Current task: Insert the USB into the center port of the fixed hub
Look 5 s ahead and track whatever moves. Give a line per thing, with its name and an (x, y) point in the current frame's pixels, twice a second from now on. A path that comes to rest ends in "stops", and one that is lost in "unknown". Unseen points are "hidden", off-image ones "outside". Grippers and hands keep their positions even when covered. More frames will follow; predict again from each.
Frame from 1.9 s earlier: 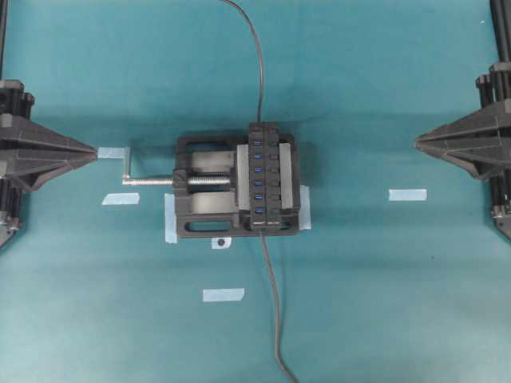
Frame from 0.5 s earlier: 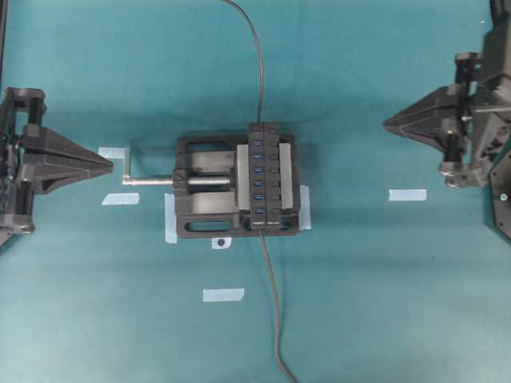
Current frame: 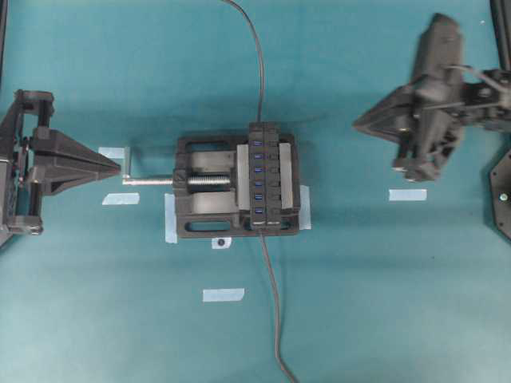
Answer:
robot's right gripper: (376, 124) (335, 120) (312, 121) (296, 123) (288, 123) (276, 121) (266, 123) stops

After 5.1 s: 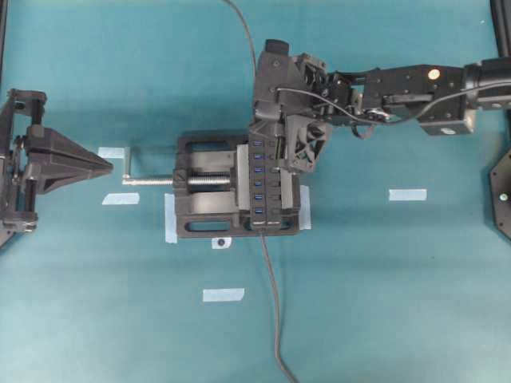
black USB plug with cable: (257, 126) (257, 126) (258, 126) (257, 129) (255, 139) (256, 146) (258, 152) (260, 159) (260, 162) stops
robot's right gripper: (264, 123) (267, 124) (268, 124) (268, 128) (264, 137) (264, 143) (266, 149) (269, 154) (268, 162) stops

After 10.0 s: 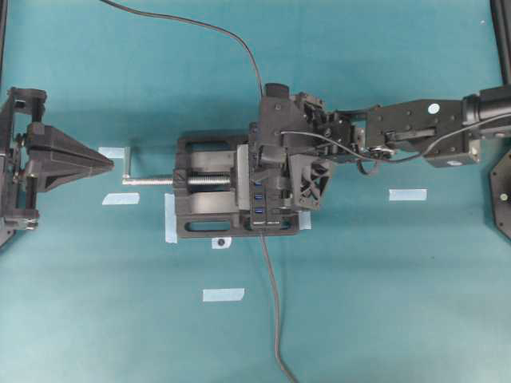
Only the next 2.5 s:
robot's right gripper: (265, 162) (278, 162) (283, 160) stops

